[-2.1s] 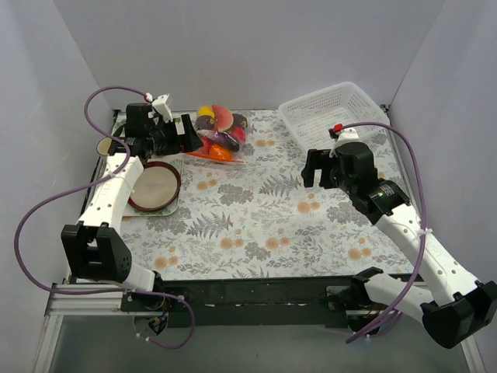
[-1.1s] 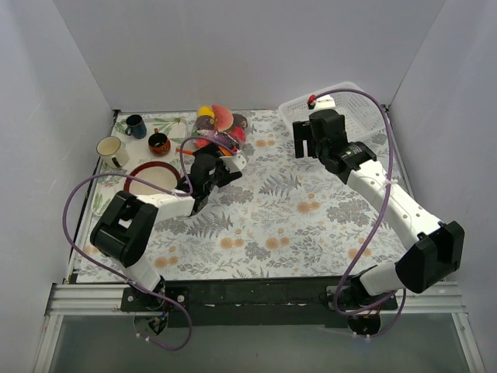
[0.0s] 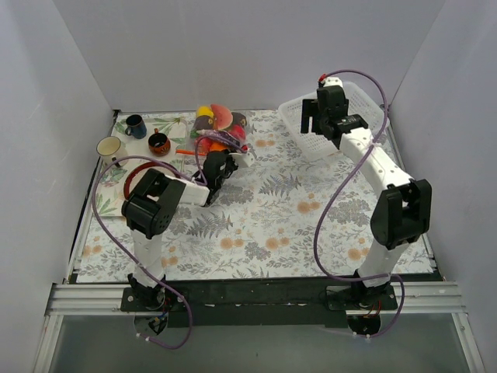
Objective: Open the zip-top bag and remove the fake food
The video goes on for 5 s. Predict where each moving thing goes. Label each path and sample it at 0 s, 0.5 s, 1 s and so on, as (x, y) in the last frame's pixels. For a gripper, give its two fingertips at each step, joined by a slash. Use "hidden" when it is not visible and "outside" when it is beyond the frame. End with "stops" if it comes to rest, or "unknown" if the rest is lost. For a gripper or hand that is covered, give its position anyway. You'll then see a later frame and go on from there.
white perforated plastic basket: (334, 120) (334, 120) (334, 125) (331, 140) (327, 160) (325, 174) (325, 179) stops
fake orange: (220, 148) (224, 152) hidden hidden (224, 146) (224, 146) hidden (222, 144) (222, 144) (223, 141) (217, 132)
red fake tomato: (203, 145) hidden (203, 144) (204, 143) (203, 142) (203, 142) (203, 142) (203, 142) (203, 142) (204, 140) (198, 135)
purple fake eggplant: (220, 138) hidden (220, 137) (220, 136) (221, 136) (221, 136) (221, 134) (220, 132) (219, 131) (219, 129) (214, 120)
robot's left gripper: (223, 150)/(224, 151) (214, 110)/(221, 117) (216, 151)/(226, 168) (218, 135)/(230, 150) (218, 141)/(229, 154) (213, 133)/(227, 147) (223, 131)/(235, 147) (232, 146)/(232, 146) (222, 142)/(231, 158) (233, 130)/(239, 140) (230, 137)/(230, 138)
robot's right gripper: (308, 126)/(332, 126) (316, 133)/(329, 135) (315, 149)/(330, 152) (316, 169)/(325, 171) (310, 189)/(316, 190) (315, 213)/(321, 214) (313, 185)/(330, 188) (314, 177)/(330, 180) (307, 185)/(323, 188) stops

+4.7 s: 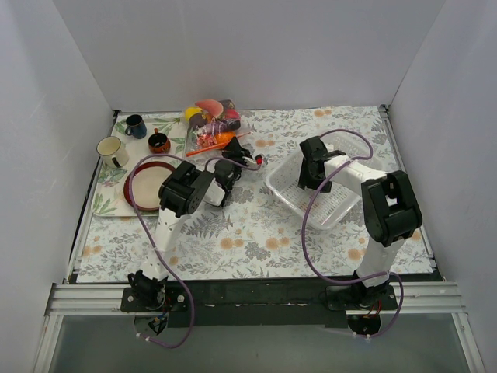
clear zip-top bag with orange zipper: (214, 125) (210, 127) (212, 170) (212, 199) (207, 212) (206, 219) (210, 218) (210, 223) (212, 224) stops
white perforated plastic basket: (325, 179) (325, 179) (313, 201) (307, 213) stops
fake orange: (224, 138) (214, 128) (223, 165) (225, 195) (218, 219) (215, 232) (218, 232) (220, 238) stops
red fake tomato: (205, 139) (195, 133) (208, 173) (209, 202) (193, 219) (184, 227) (184, 225) (186, 234) stops
purple fake eggplant: (220, 127) (211, 117) hidden hidden hidden (198, 204) hidden hidden hidden hidden hidden
robot's left gripper: (235, 137)/(235, 138) (223, 122)/(224, 123) (220, 127)/(221, 128) (206, 161)/(207, 162) (208, 170)/(209, 172) (209, 190)/(210, 192) (212, 194)/(212, 195) (218, 179)/(225, 210) (231, 189)/(233, 205) (232, 193)/(232, 195) (229, 191)/(230, 199)
robot's right gripper: (305, 188)/(321, 191) (301, 198)/(313, 199) (288, 236)/(302, 234) (258, 187)/(278, 176) (230, 189)/(241, 166) (227, 200)/(231, 178) (229, 197)/(229, 197) (225, 199)/(225, 199) (222, 199)/(222, 199) stops

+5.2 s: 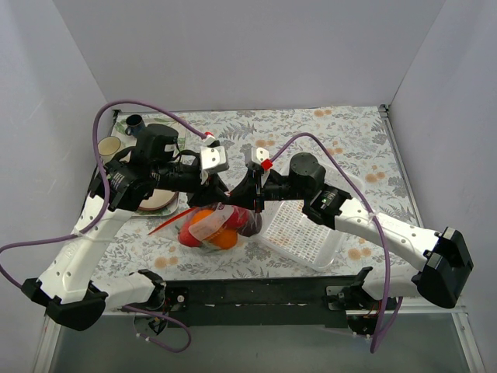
clear zip-top bag with orange zipper: (216, 224) (217, 224) (219, 220) (225, 209) (223, 191) (236, 178) (228, 191) (231, 193) (229, 201) (227, 204) (225, 204)
fake orange: (224, 237) (226, 237) (227, 233) (241, 215) (235, 201) (243, 192) (236, 208) (237, 214) (242, 214) stops
red fake tomato: (190, 234) (193, 235) (193, 228) (213, 225) (206, 204) (219, 189) (211, 202) (218, 204) (225, 205) (225, 207) (222, 213)
purple fake eggplant: hidden hidden hidden hidden (220, 168) (227, 165) (222, 177) (232, 179) (228, 184) (223, 188) (223, 189)
robot's left gripper: (229, 192)/(230, 198) (230, 194)/(230, 197) (227, 193)/(228, 196) (211, 192)/(213, 195) (195, 190)/(197, 193) (187, 187)/(189, 190) (188, 189)/(190, 192) (202, 191)/(204, 193) (207, 187)/(209, 189) (204, 190)/(206, 193) (203, 192)/(205, 195)
robot's right gripper: (221, 199)/(221, 199) (222, 201)/(222, 201) (225, 194)/(225, 194) (233, 168)/(233, 168) (241, 152)/(241, 152) (259, 144)/(259, 144) (245, 168)/(246, 168) (243, 186)/(262, 167) (223, 173)/(226, 171) (216, 171)/(221, 165) (229, 202)/(242, 186)

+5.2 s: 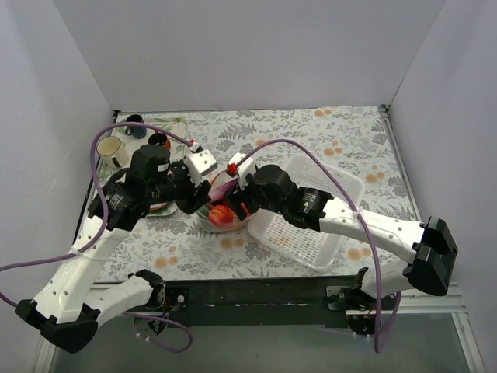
clear zip-top bag with orange zipper: (224, 204) (228, 218) (228, 224) (228, 226) (230, 229) (233, 231) stops
fake orange: (243, 211) hidden hidden hidden hidden (281, 224) hidden hidden hidden hidden hidden
red fake tomato: (221, 215) (229, 235) (232, 242) (233, 245) (237, 247) (242, 249) (243, 250) stops
purple fake eggplant: (224, 189) (216, 215) (218, 223) (220, 227) (224, 233) (231, 239) (232, 240) stops
robot's left gripper: (203, 186)/(212, 198) (196, 167)/(218, 190) (191, 189)/(209, 198) (200, 200)/(217, 209) (211, 211)/(216, 214) (208, 215)/(209, 216) (204, 201)/(209, 204) (208, 211)/(224, 219) (216, 214)/(216, 215) (188, 201)/(189, 202) (244, 177)/(259, 192)
robot's right gripper: (227, 205)/(241, 187) (230, 230)/(248, 208) (236, 236)/(256, 215) (235, 242)/(254, 223) (237, 251)/(255, 230) (261, 230)/(285, 213) (308, 217)/(337, 213) (299, 212)/(328, 205) (298, 217)/(326, 210) (292, 214)/(320, 208) (294, 208)/(322, 204)

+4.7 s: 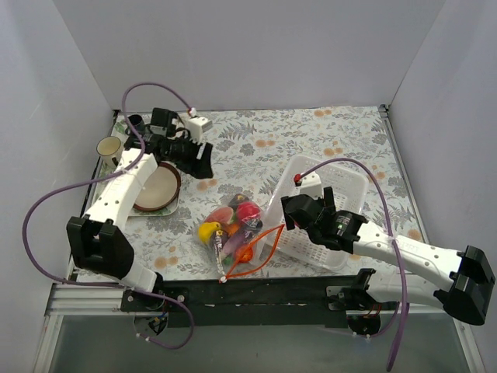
robot's left gripper: (201, 169)/(214, 176) (252, 179)/(268, 189) (285, 185)/(298, 201) (284, 189)/(297, 206) (254, 179)/(269, 194) (210, 196)/(213, 197) (205, 208)/(214, 212) (209, 223)/(211, 223) (188, 200)/(188, 201) (191, 211)/(205, 217) (212, 222)/(214, 224)
robot's right gripper: (292, 213)/(320, 207) (293, 209)/(322, 204) (283, 210)/(309, 203) (282, 207)/(309, 197) (285, 203)/(309, 193) (266, 240)/(266, 240) (247, 256)/(253, 246) (235, 267)/(249, 242) (221, 270)/(231, 248) (219, 271)/(228, 252) (219, 272)/(229, 254)

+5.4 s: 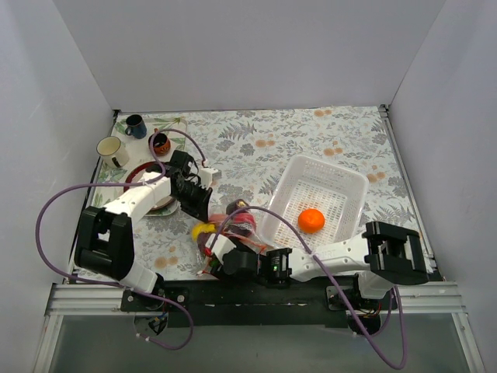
clear zip-top bag with orange zipper: (226, 237) (219, 231) (213, 225) stops
fake orange: (311, 221) hidden hidden (323, 211) stops
red fake tomato: hidden hidden (293, 209) (295, 239) (305, 239) (309, 238) (305, 236) (306, 235) (306, 235) (305, 237) (304, 239)
purple fake eggplant: hidden hidden (217, 239) (217, 239) (217, 239) (218, 238) hidden hidden hidden (250, 237) hidden
robot's left gripper: (206, 220)/(207, 221) (190, 207)/(191, 208) (190, 207)/(192, 208) (191, 208)/(192, 208) (191, 208)/(193, 208) (192, 208)/(193, 208) (193, 209)/(194, 210) (193, 210)/(194, 210) (190, 212)/(191, 213) (188, 208)/(190, 208) (188, 208)/(189, 208)
robot's right gripper: (223, 273)/(233, 255) (230, 258)/(243, 239) (284, 214)/(311, 205) (268, 214)/(287, 202) (226, 259)/(226, 259) (212, 263)/(217, 244) (212, 257)/(219, 234) (217, 259)/(220, 247) (231, 263)/(237, 250) (274, 238)/(286, 230) (296, 217)/(323, 209)

